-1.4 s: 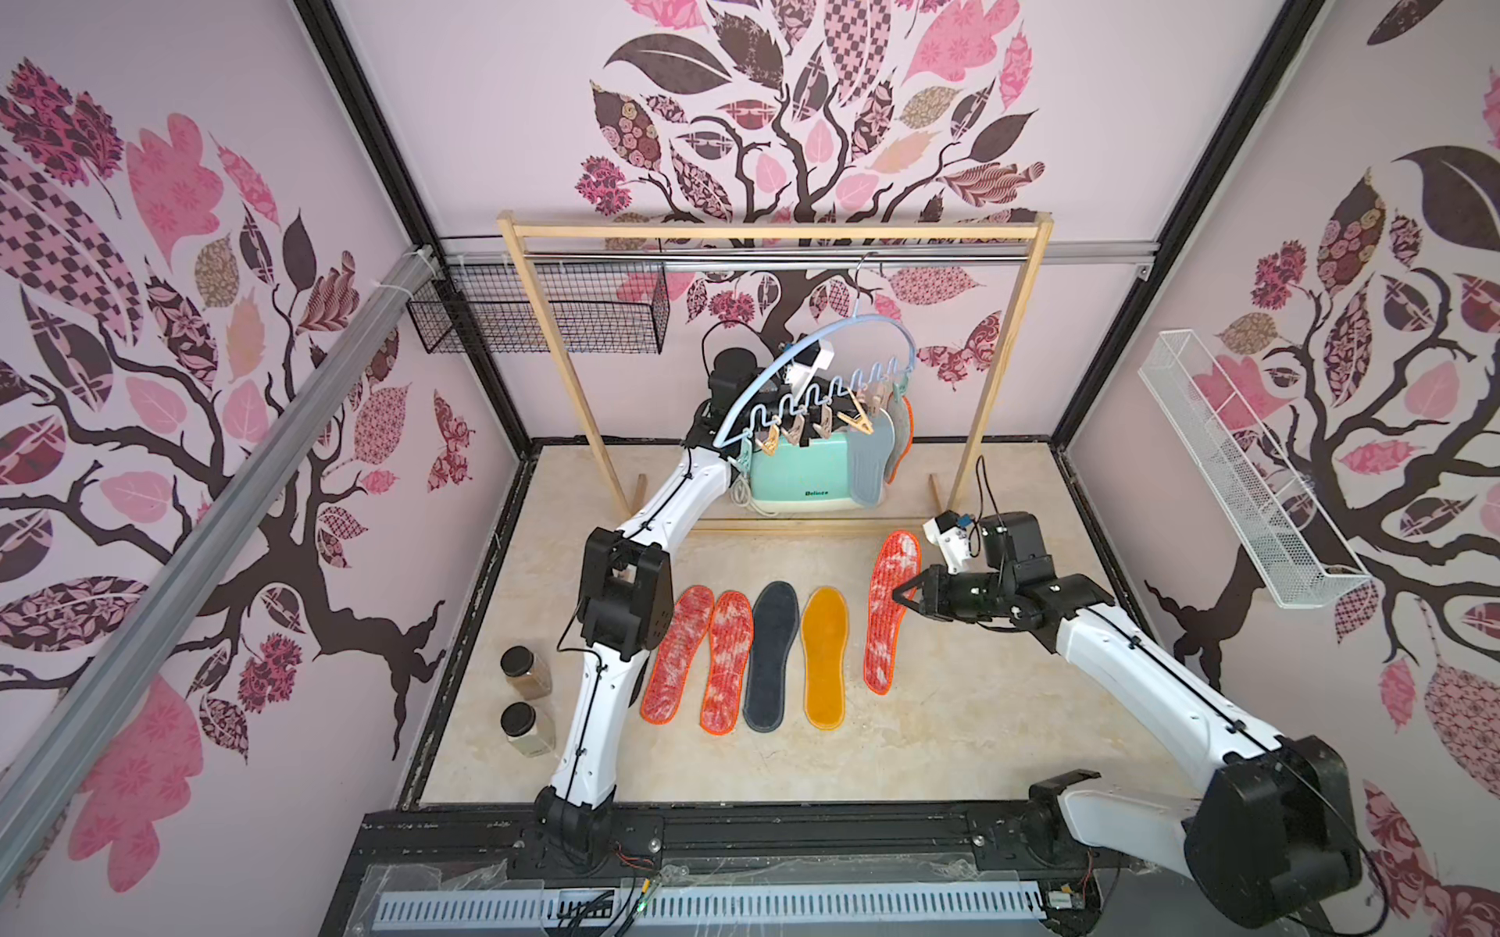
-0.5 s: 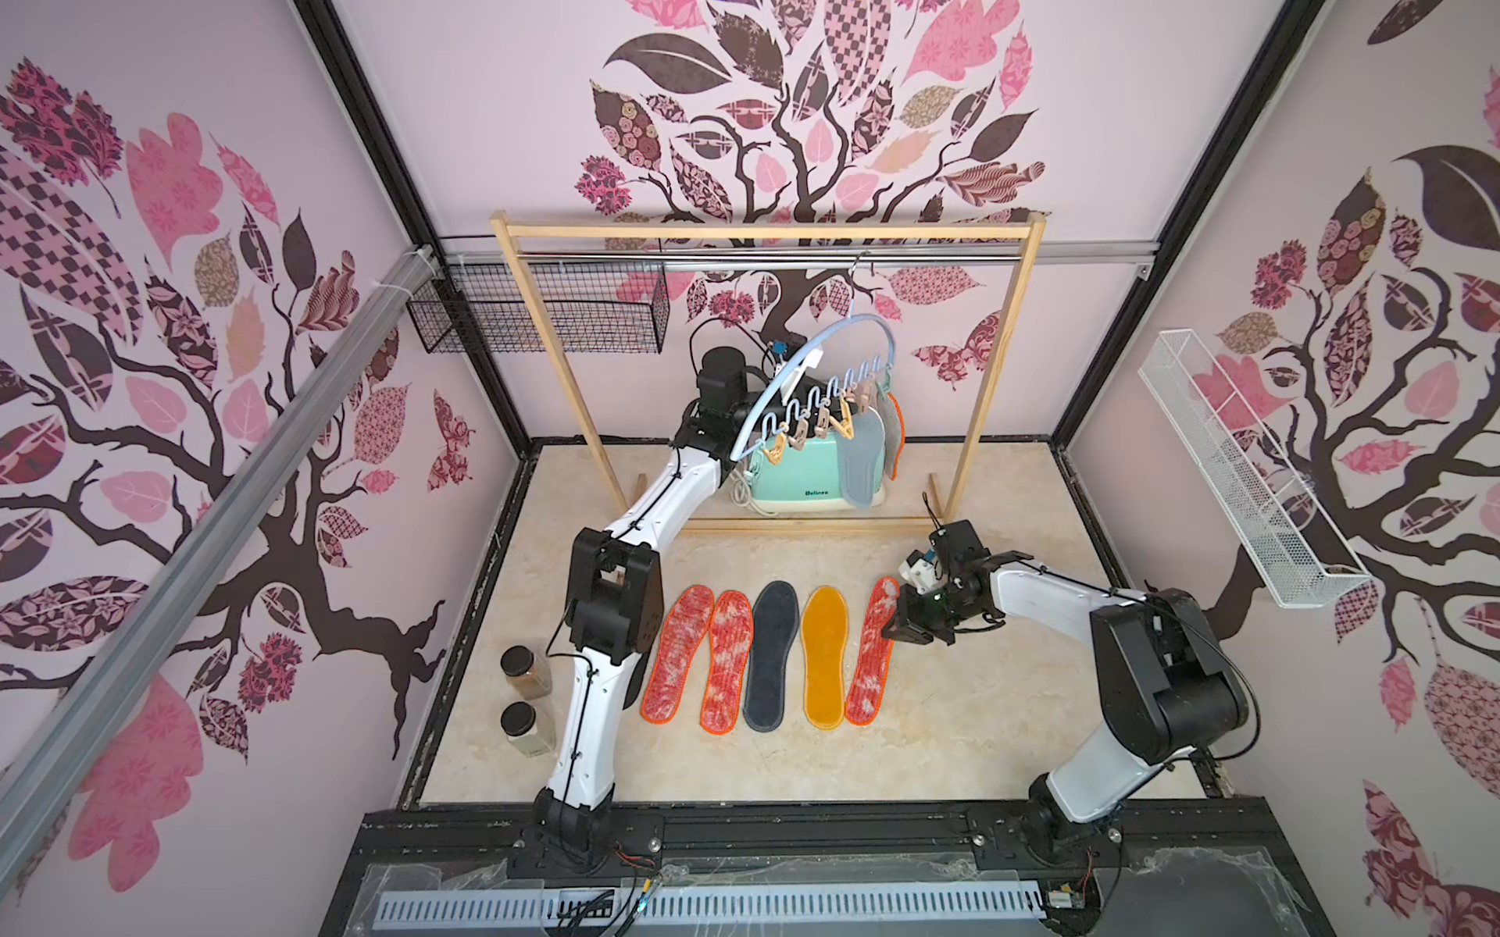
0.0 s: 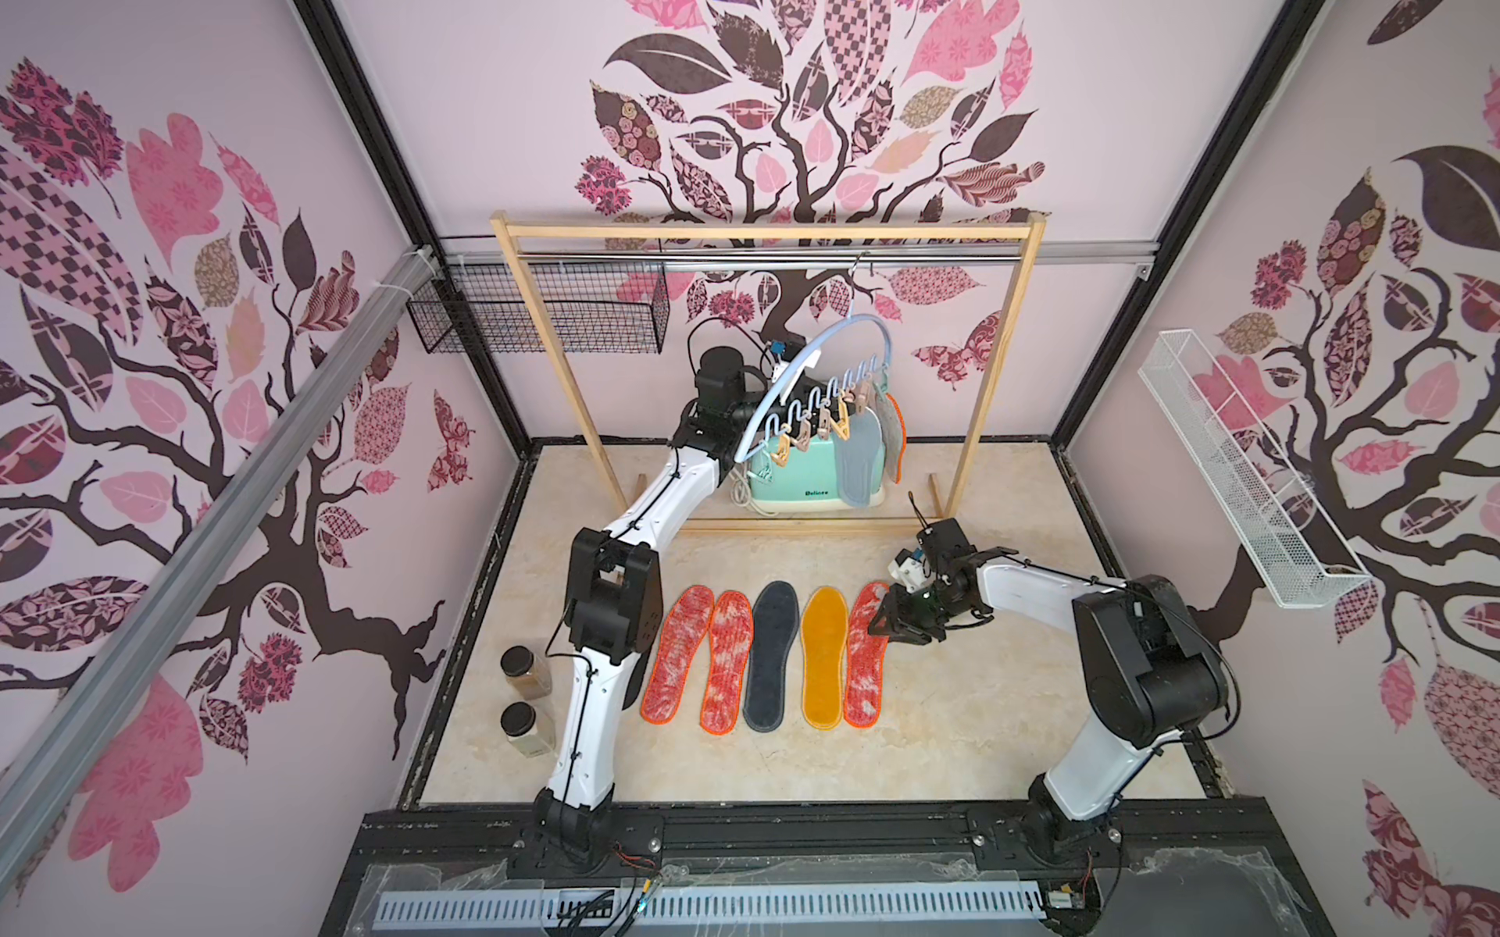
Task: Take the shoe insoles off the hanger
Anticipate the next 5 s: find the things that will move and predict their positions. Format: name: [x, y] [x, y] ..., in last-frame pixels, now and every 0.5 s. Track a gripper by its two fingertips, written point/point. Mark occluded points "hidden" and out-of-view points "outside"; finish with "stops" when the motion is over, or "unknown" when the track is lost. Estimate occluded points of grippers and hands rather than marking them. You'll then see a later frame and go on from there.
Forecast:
robot's left gripper: [850, 397]/[852, 405] [849, 397]/[851, 404] [847, 396]/[849, 404] [846, 397]/[849, 405] [839, 396]/[848, 420] [790, 445]/[812, 462] [708, 526]/[740, 529] [637, 597]/[676, 610] [638, 619]/[678, 635] stops
robot's right gripper: [869, 631]/[883, 637] [880, 623]/[896, 628] [900, 609]/[913, 609] [904, 645]/[917, 642] [904, 643]/[917, 641] [906, 641]/[919, 638] [909, 638]/[922, 635] [909, 637]/[924, 635] [907, 637]/[922, 635] [874, 543]/[894, 542] [871, 455]/[892, 456]

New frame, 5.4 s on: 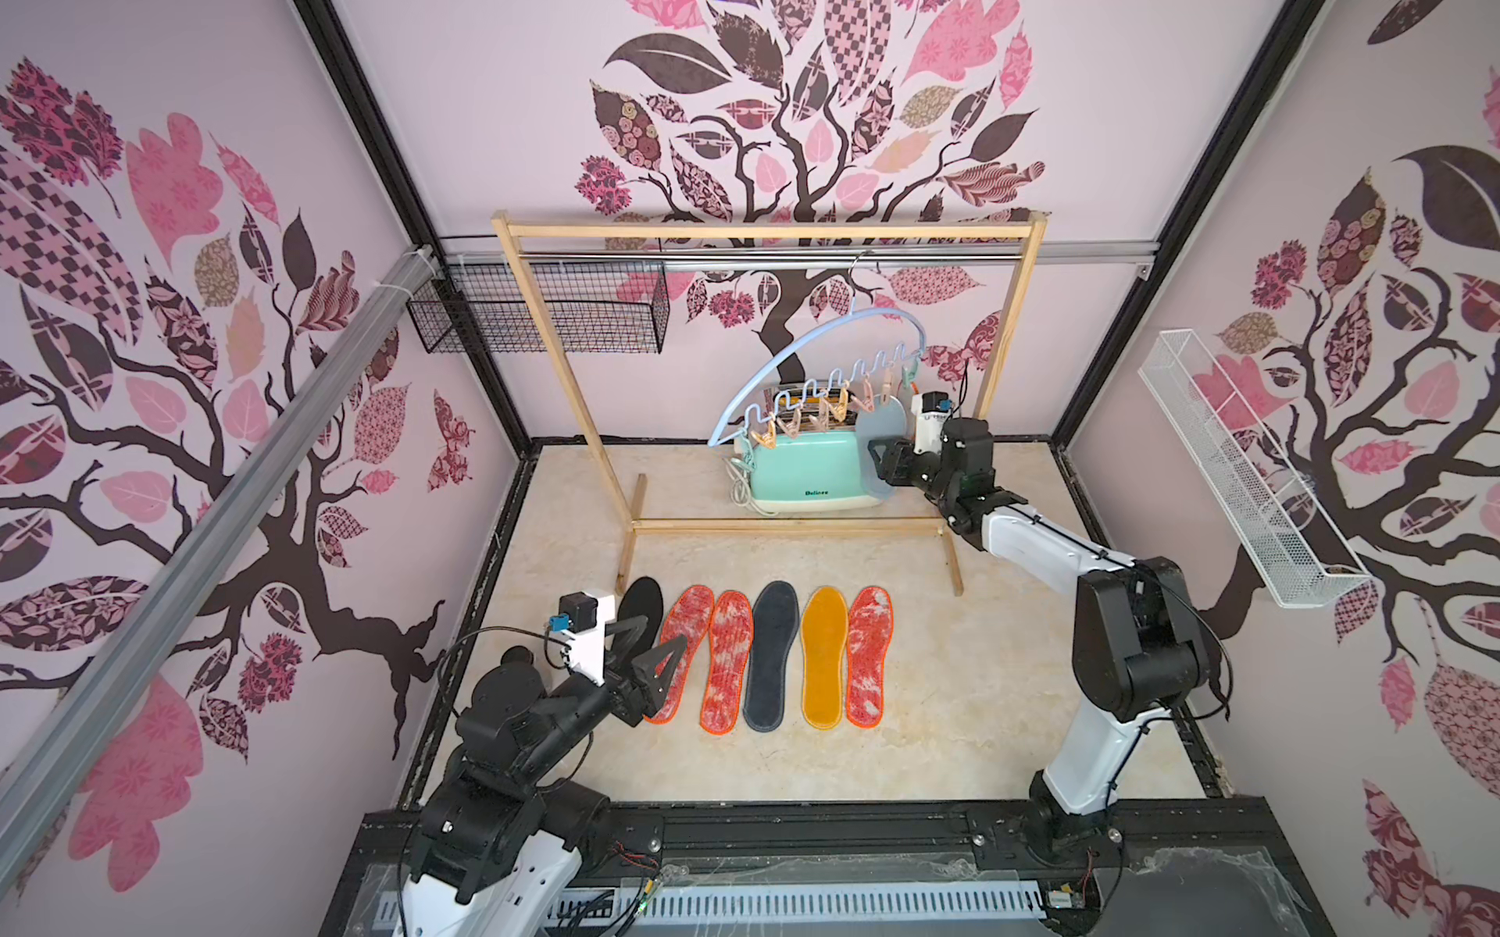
light blue-grey insole: [884, 445] [882, 443] [880, 443] [877, 444] [874, 450] [862, 461] [858, 473] [858, 476] [860, 476] [860, 479] [858, 490]
robot's left gripper: [651, 622]/[689, 642] [652, 622]/[690, 642] [653, 622]/[690, 642] [654, 622]/[691, 642] [656, 622]/[692, 643] [657, 622]/[693, 643] [675, 591]/[709, 599] [696, 529]/[728, 527] [732, 497]/[757, 496] [773, 424]/[791, 428] [814, 396]/[825, 405]
robot's right gripper: [871, 443]/[893, 444] [874, 444]/[895, 445] [877, 466]/[899, 465] [877, 454]/[901, 452] [870, 430]/[891, 427] [869, 434]/[871, 433] [867, 449]/[868, 449] [867, 448]/[868, 448] [869, 448]/[870, 447] [869, 450]/[870, 449] [865, 463]/[866, 463]

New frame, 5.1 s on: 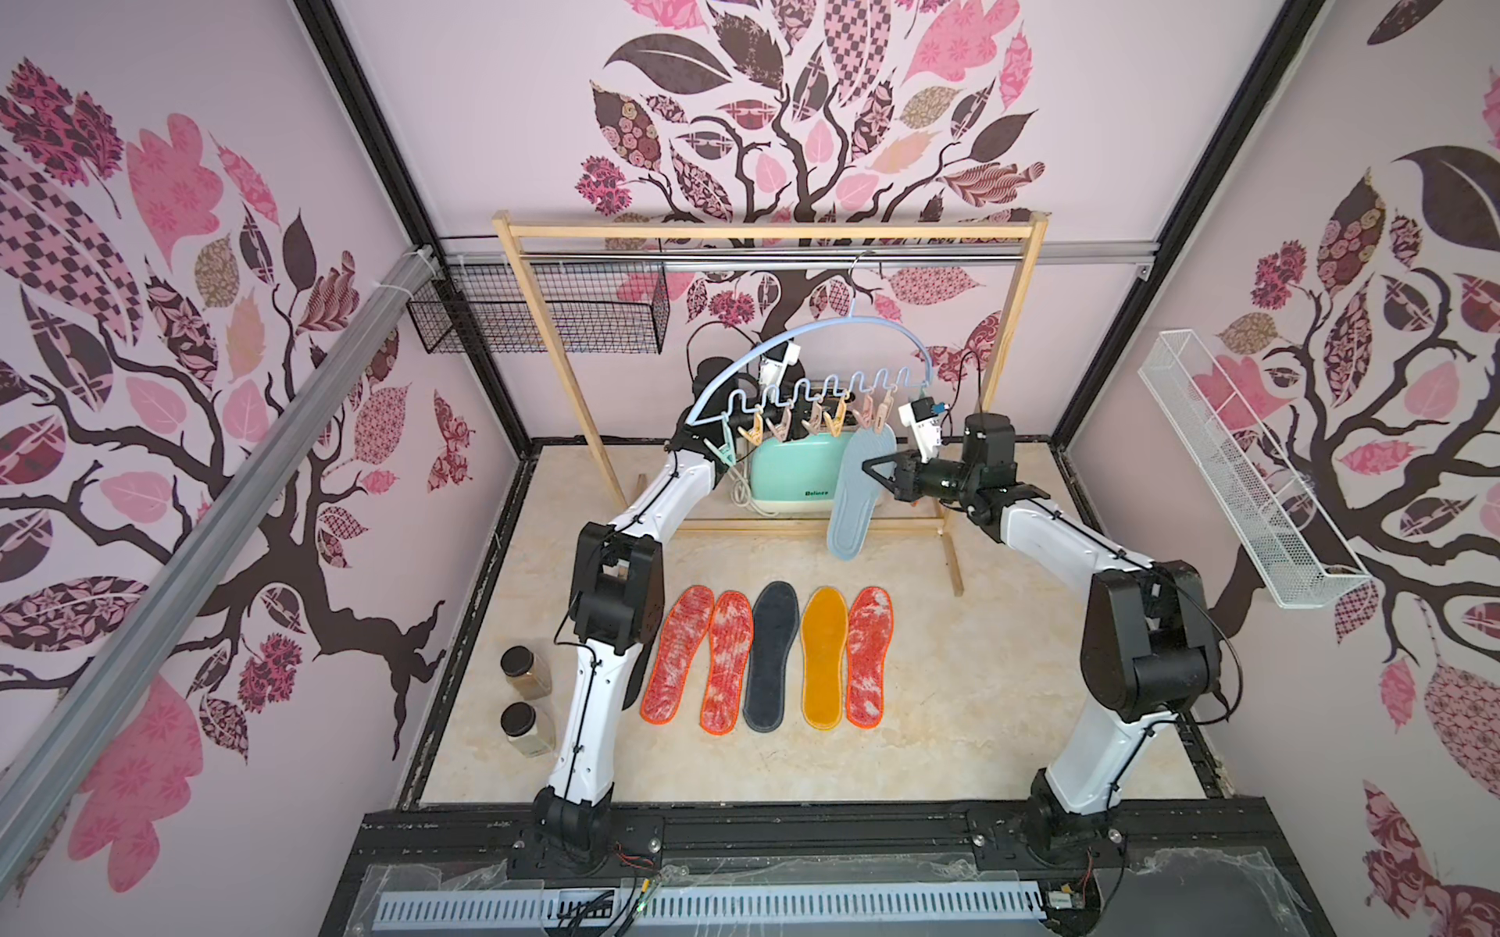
light blue-grey insole: [858, 492] [857, 497] [859, 499] [858, 507] [858, 516] [858, 525] [880, 564] [903, 604] [921, 649] [909, 661] [910, 661]
white insole with orange edge: [926, 450] [922, 454] [922, 455] [921, 458] [920, 461] [919, 464] [912, 466] [904, 467] stops
robot's left gripper: [826, 394]/[837, 403] [866, 405]/[875, 416] [879, 420]/[884, 434] [888, 415]/[889, 430] [890, 413]/[891, 420] [888, 413]/[889, 420] [879, 408]/[880, 414] [869, 404]/[871, 410] [860, 400]/[862, 405] stops
robot's right gripper: [864, 465]/[865, 464] [864, 467]/[864, 467] [863, 469]/[863, 469] [861, 471]/[862, 471] [861, 472]/[861, 471] [863, 499]/[863, 499] [868, 516]/[868, 516] [881, 569]/[882, 570] [930, 626]/[932, 626] [909, 631]/[913, 632] [906, 622]/[927, 627]

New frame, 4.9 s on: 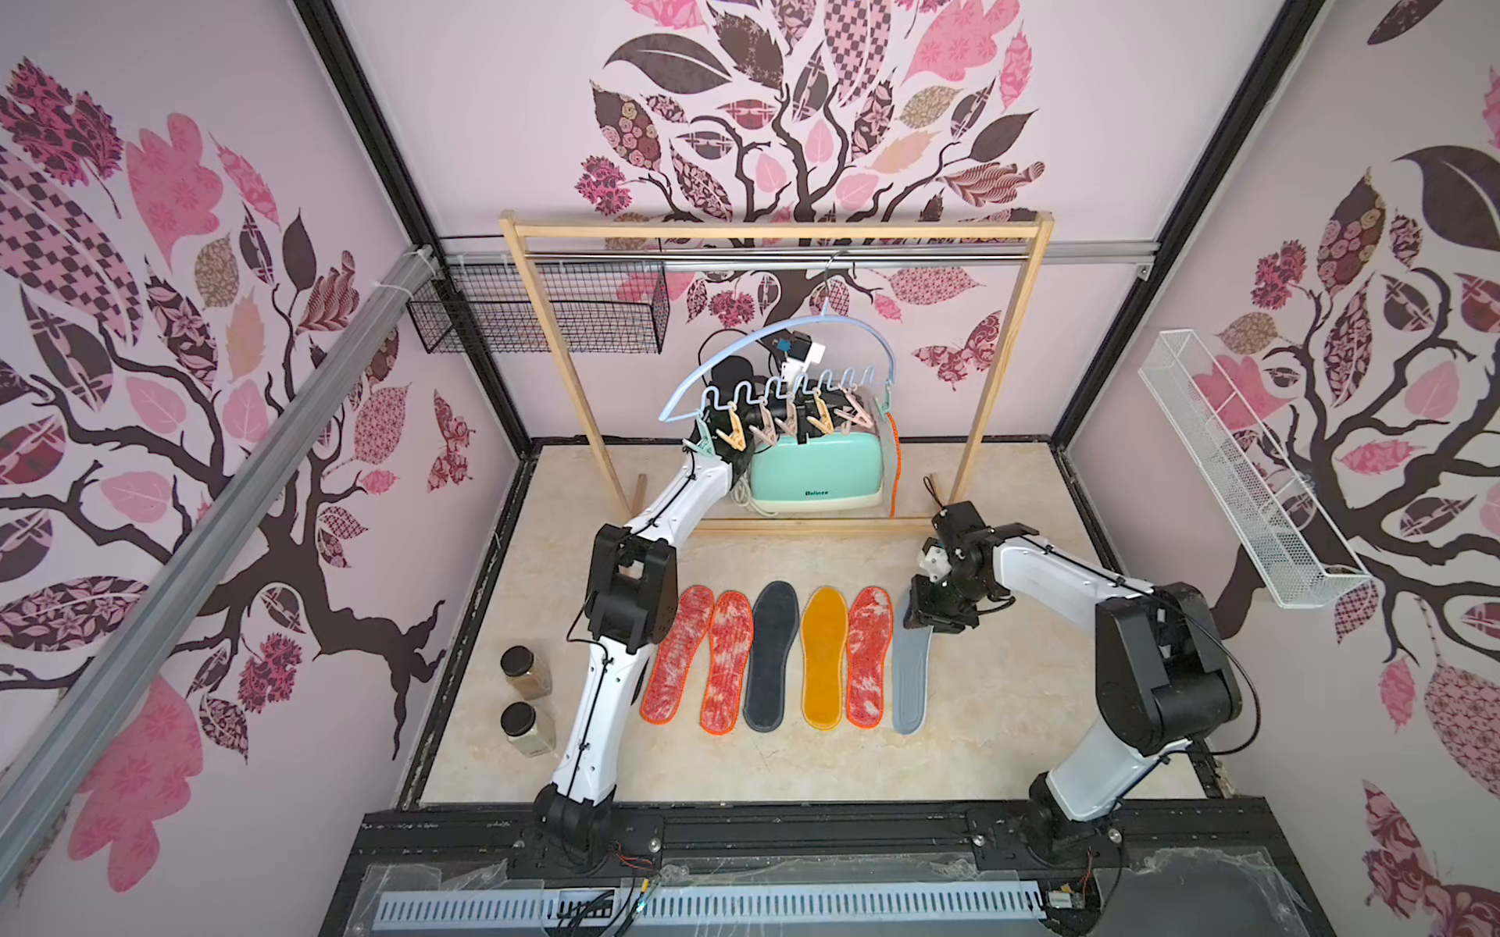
white insole with orange edge: [895, 464] [895, 462] [895, 460] [891, 452] [879, 436] [867, 419] [907, 420] [947, 421] [946, 435] [916, 446] [930, 436]
blue clip hanger: [783, 382] [785, 382] [786, 382] [789, 383] [792, 385] [795, 387] [814, 391] [834, 396] [836, 401] [822, 403] [839, 399]
wooden rack: [780, 382] [781, 382] [782, 382] [780, 385] [773, 391] [766, 398] [784, 397] [802, 396] [809, 396] stops
robot's left gripper: [858, 398]/[860, 404] [858, 398]/[860, 404] [858, 399]/[860, 404] [851, 403]/[862, 421] [795, 435]/[817, 448] [776, 480]/[798, 486] [730, 545]/[756, 543] [664, 602]/[695, 608] [672, 626]/[701, 635] stops
robot's right gripper: [905, 624]/[923, 629] [926, 600]/[952, 606] [915, 616]/[936, 615] [913, 613]/[933, 612] [912, 612]/[930, 611] [913, 611]/[931, 609] [910, 613]/[929, 612] [898, 593]/[919, 591] [900, 515]/[927, 515] [897, 455]/[928, 457] [915, 438]/[944, 440]

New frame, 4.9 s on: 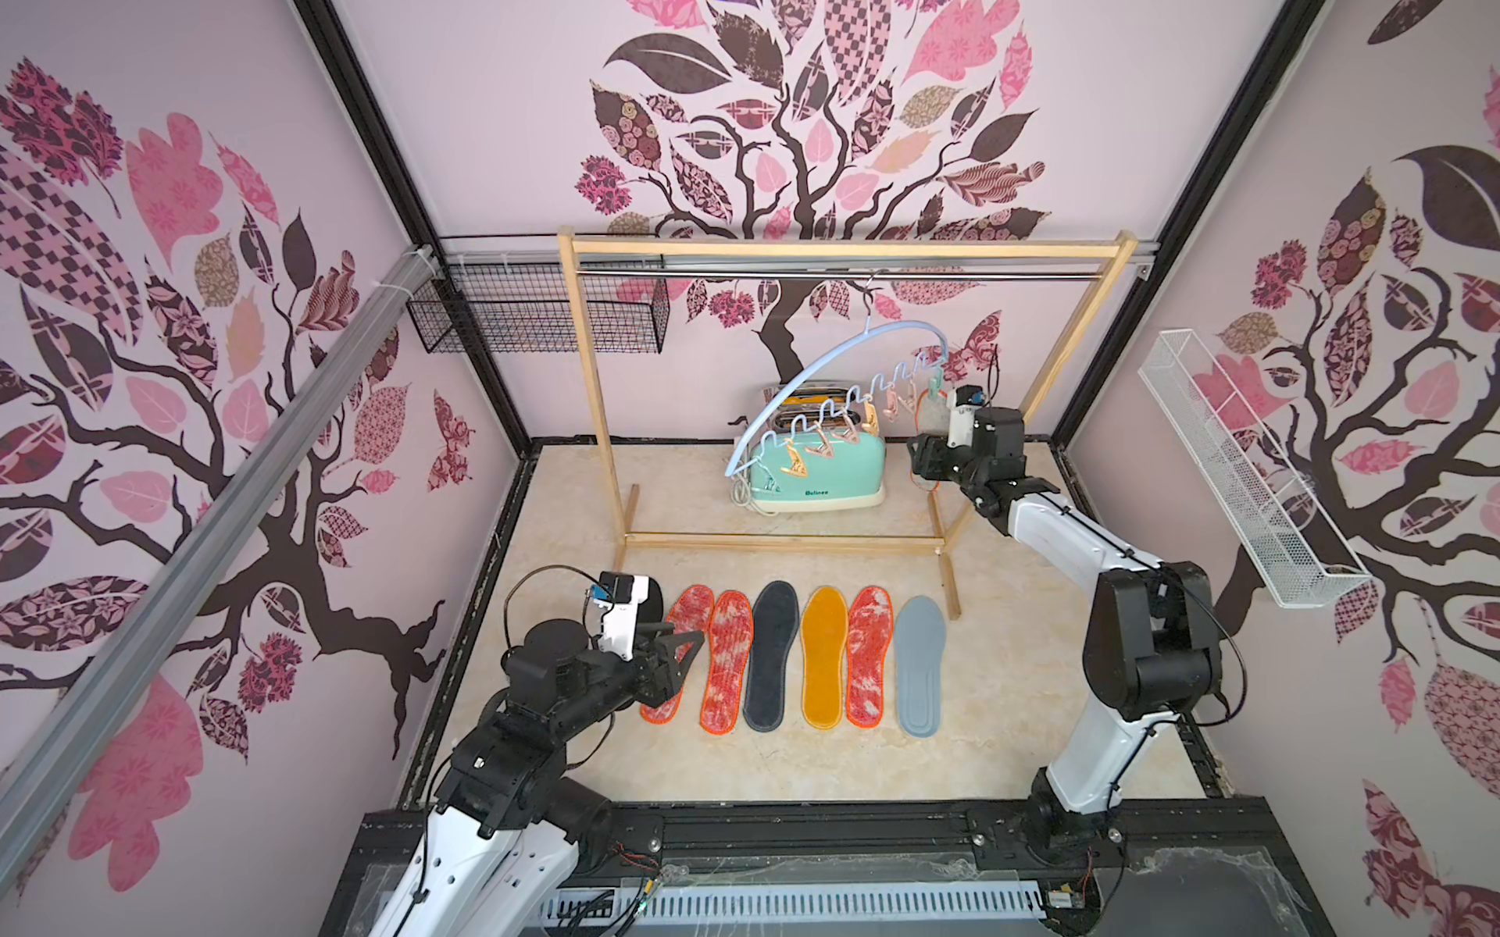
white insole with orange edge: [930, 433] [930, 447] [932, 443] [914, 444] [907, 445] [897, 453] [885, 463] [873, 473] [868, 482] stops
robot's left gripper: [678, 629]/[706, 639] [680, 630]/[708, 640] [683, 631]/[710, 641] [685, 629]/[712, 639] [731, 564]/[755, 565] [779, 464]/[800, 465] [824, 398]/[837, 403] [870, 405]/[879, 414] [886, 403]/[894, 413] [895, 407]/[901, 416] [901, 403]/[904, 407]
robot's right gripper: [909, 441]/[939, 443] [922, 438]/[954, 442] [912, 437]/[941, 437] [910, 436]/[911, 436] [903, 442]/[904, 442] [892, 461]/[893, 461] [889, 459]/[890, 459] [887, 462]/[887, 462] [881, 481]/[881, 481] stops

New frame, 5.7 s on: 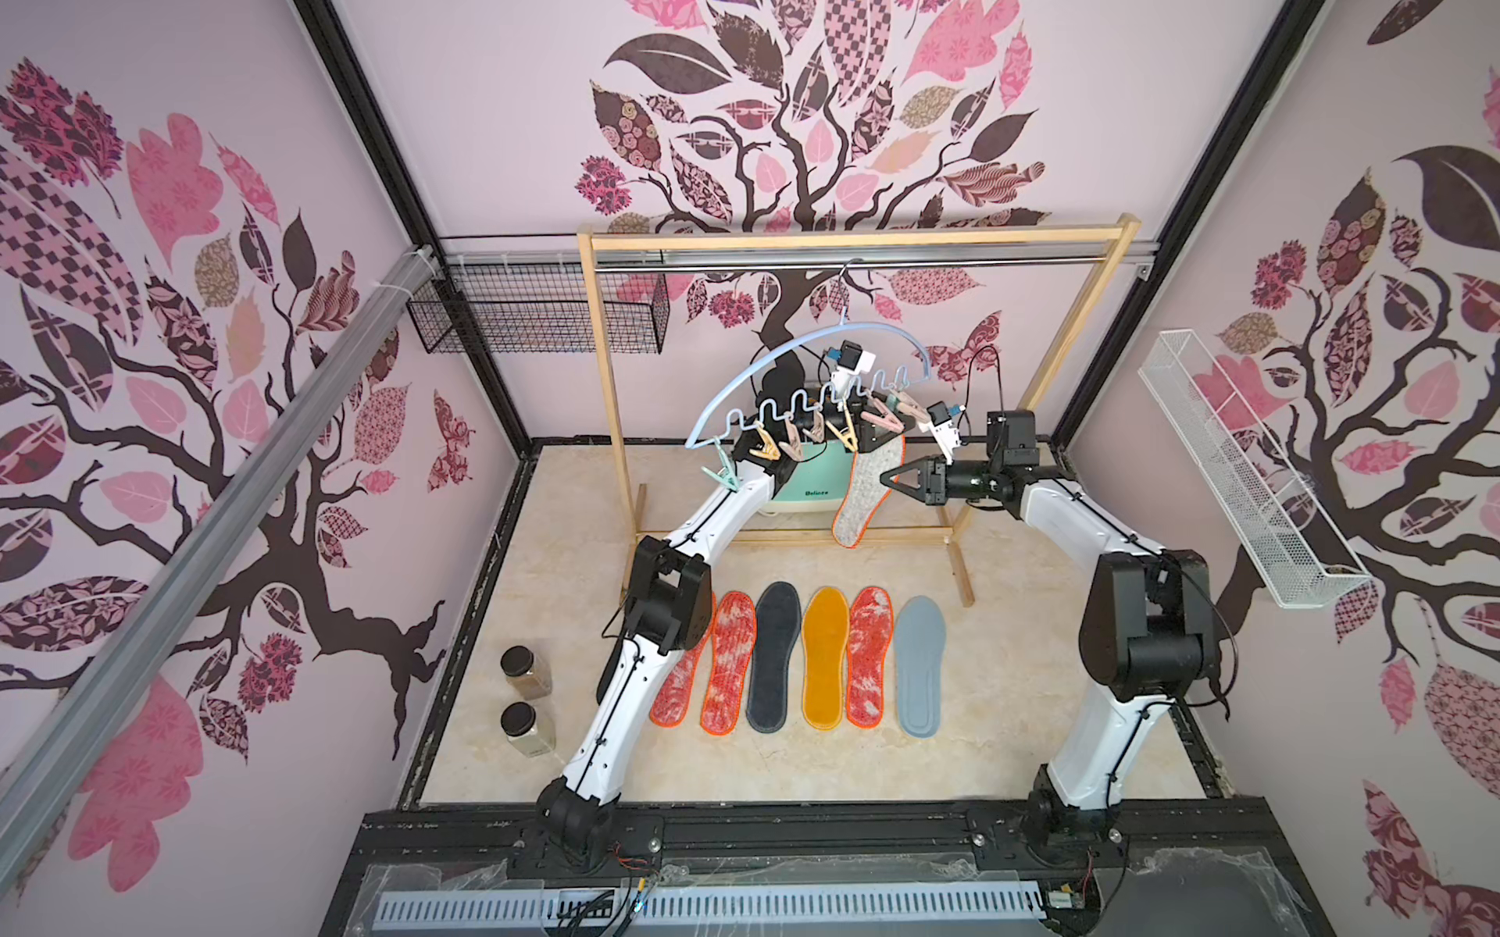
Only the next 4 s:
robot's left gripper: [903, 404]/[911, 419] [902, 398]/[905, 413] [903, 403]/[905, 411] [902, 402]/[904, 410] [886, 406]/[889, 426] [870, 390]/[872, 406] [885, 395]/[886, 408] stops

